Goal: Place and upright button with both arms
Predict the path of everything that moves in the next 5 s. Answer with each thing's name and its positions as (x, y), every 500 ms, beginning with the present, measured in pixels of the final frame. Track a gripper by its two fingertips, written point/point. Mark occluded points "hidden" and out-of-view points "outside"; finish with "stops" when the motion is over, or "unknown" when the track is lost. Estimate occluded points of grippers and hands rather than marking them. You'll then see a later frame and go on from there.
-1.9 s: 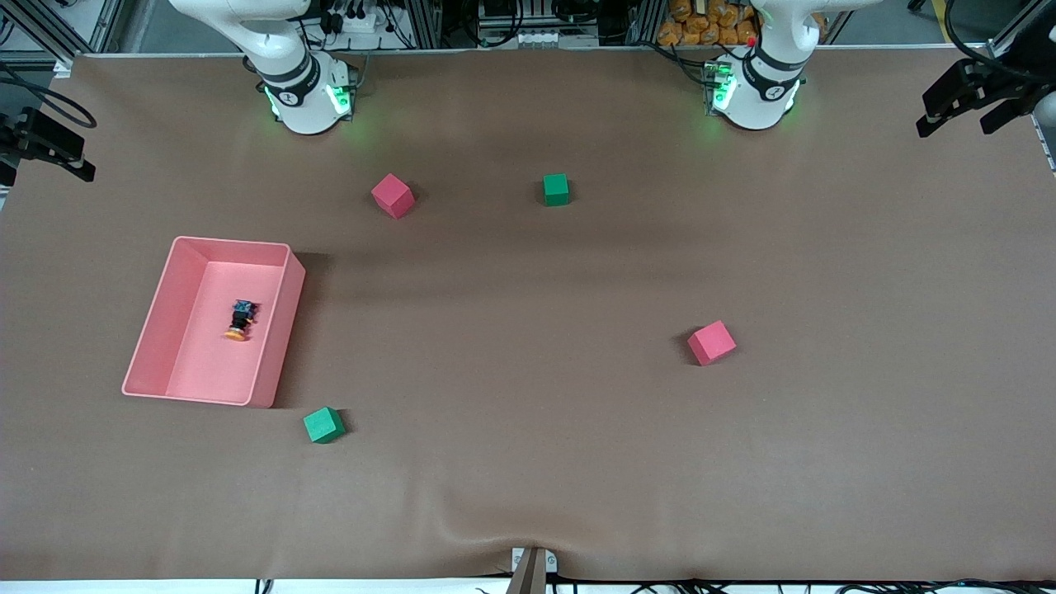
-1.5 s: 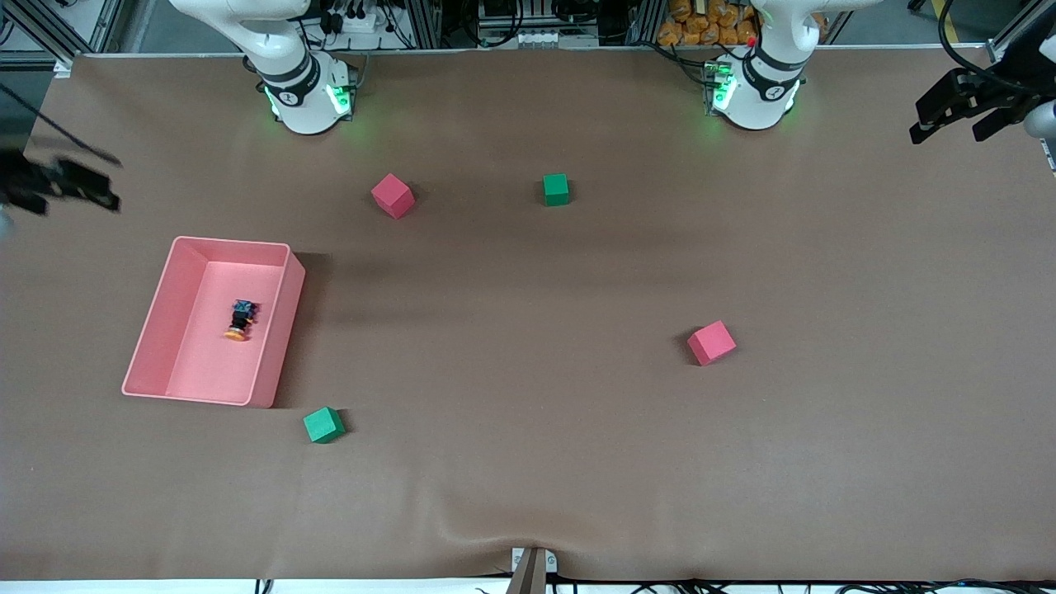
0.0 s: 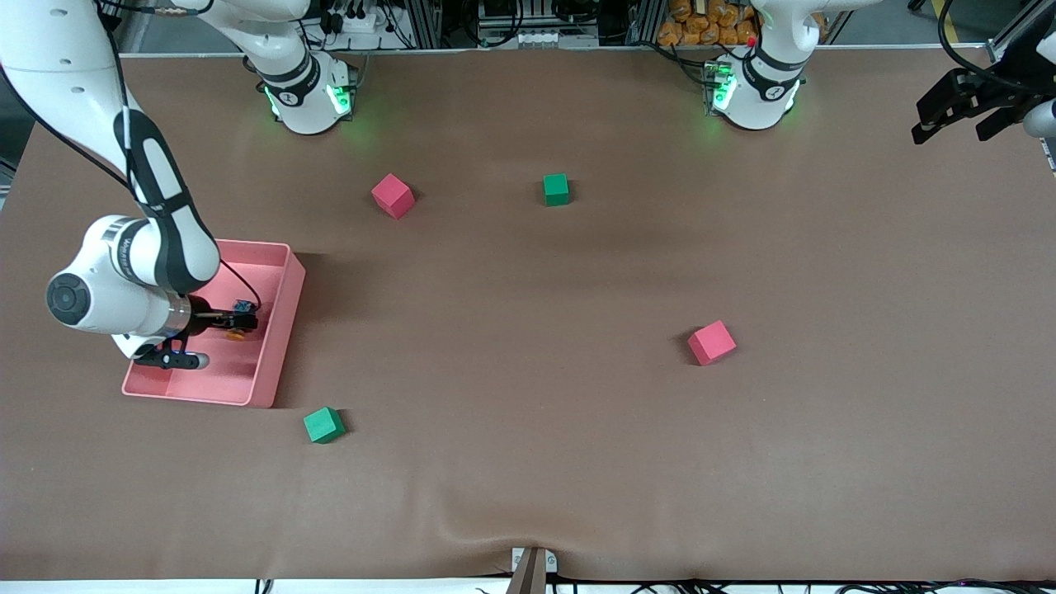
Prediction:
black push button with orange cap: (241, 320) (240, 319) (229, 314) (175, 308) (309, 315) (490, 315) (531, 312) (548, 308) (564, 304) stops
robot's left gripper: (917, 139)/(977, 134) (918, 142)/(979, 137) (923, 168)/(984, 162) (923, 188)/(985, 182) (899, 198)/(960, 194) (835, 217)/(891, 217) (783, 227)/(836, 231) (778, 235)/(829, 239) (753, 240)/(804, 242) (689, 236)/(736, 238) (628, 254)/(671, 256)
robot's right gripper: (212, 320)/(252, 323) (227, 325)/(255, 327) (233, 326)/(242, 326) (186, 320)/(190, 320) (311, 328)/(314, 329) (505, 329)/(509, 330) (544, 316)/(548, 316) (557, 308)/(573, 309) (544, 319)/(586, 323) (452, 342)/(499, 358) (234, 319)/(284, 332)

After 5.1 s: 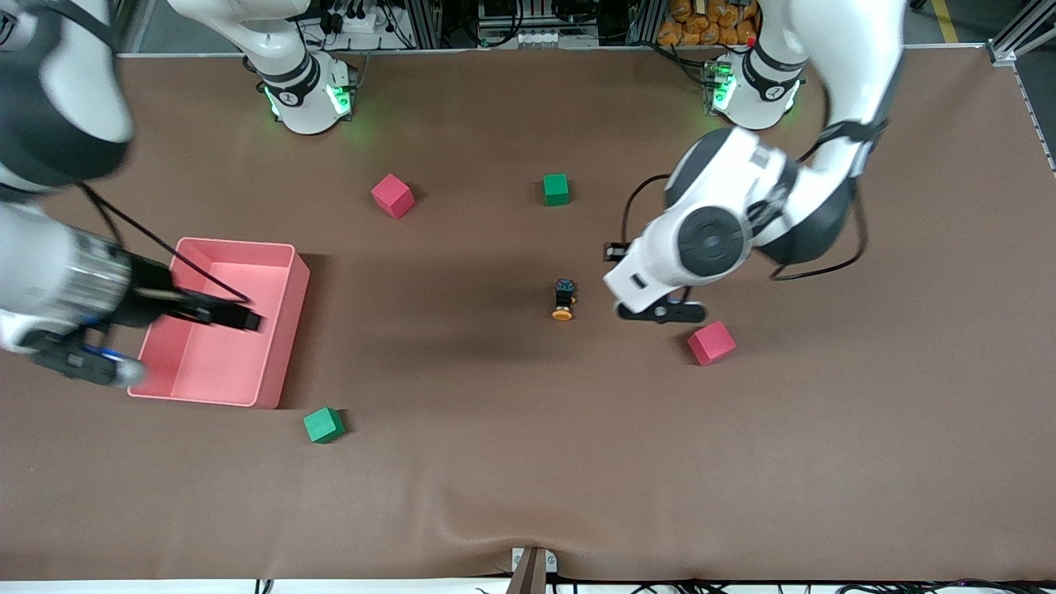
black push button with orange cap: (564, 300) (564, 300) hidden hidden hidden hidden hidden hidden hidden hidden (503, 295)
robot's left gripper: (618, 257)/(661, 258) (567, 281)/(603, 281) (546, 279)/(580, 280) (541, 276)/(574, 279) (551, 281)/(583, 285) (554, 282)/(583, 286) (554, 286)/(579, 289) (556, 288)/(575, 290) (549, 291)/(567, 292) (511, 275)/(532, 274) (489, 287)/(509, 281)
robot's right gripper: (210, 311)/(261, 324) (86, 237)/(150, 255) (100, 198)/(157, 217) (54, 205)/(117, 222) (57, 203)/(123, 216) (52, 200)/(119, 212) (45, 200)/(114, 209) (35, 203)/(108, 205) (34, 204)/(107, 205) (39, 204)/(111, 205) (43, 205)/(115, 206)

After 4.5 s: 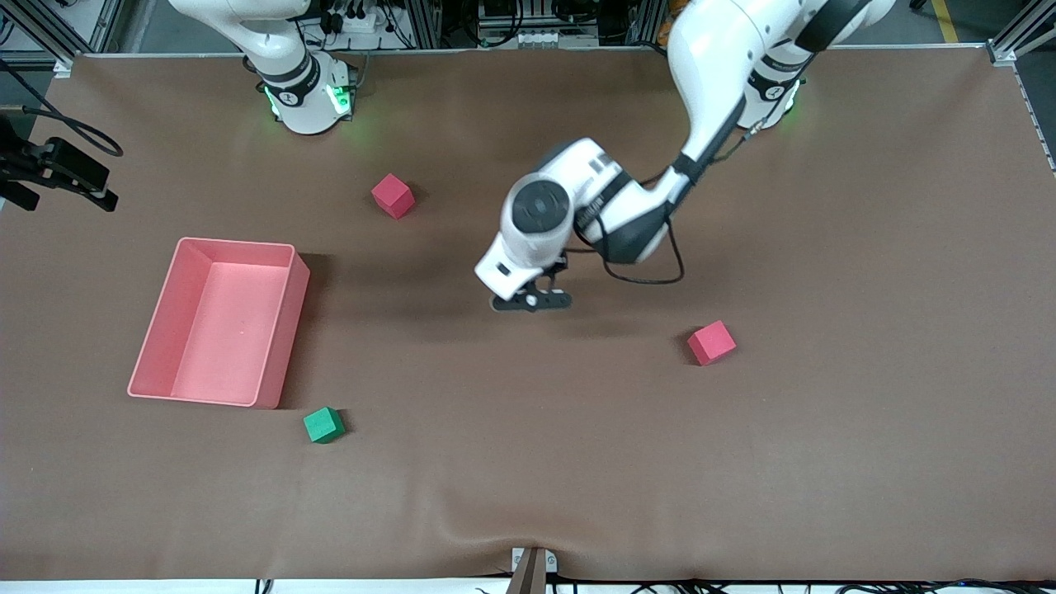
robot's left gripper: (509, 275)/(530, 274) (489, 287)/(509, 282) (481, 295)/(500, 288) (475, 299)/(493, 295) (482, 304)/(500, 301) (480, 299)/(508, 294) (457, 251)/(495, 236) (453, 200)/(493, 179) (532, 205)/(588, 182) (696, 226)/(760, 203) (868, 227)/(938, 208)

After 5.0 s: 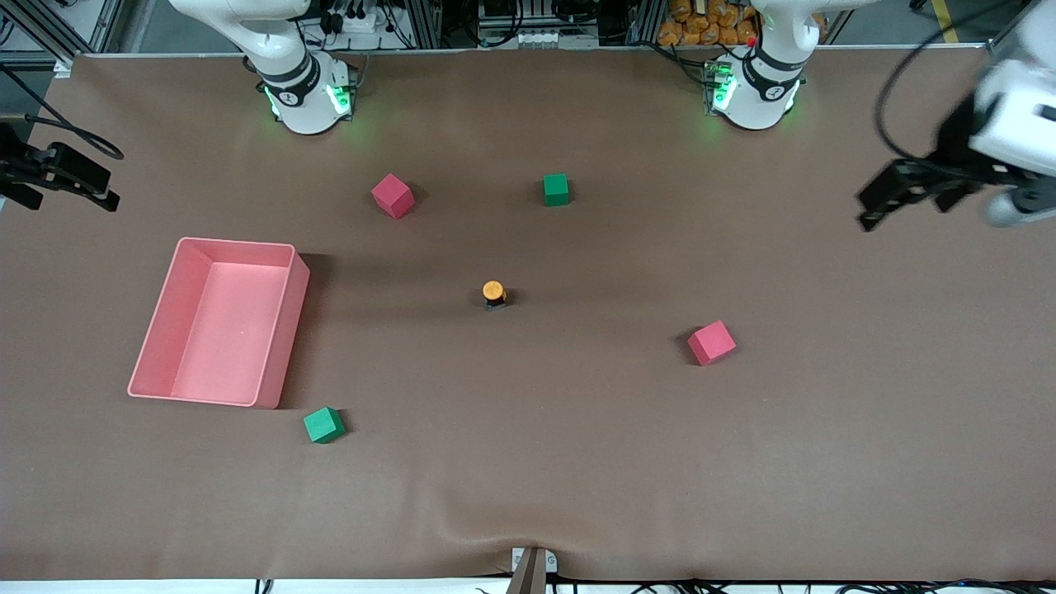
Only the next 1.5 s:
robot's left gripper: (864, 227)/(934, 208) (938, 220)/(1014, 209) (937, 205)/(1012, 194) (933, 186)/(1008, 175)

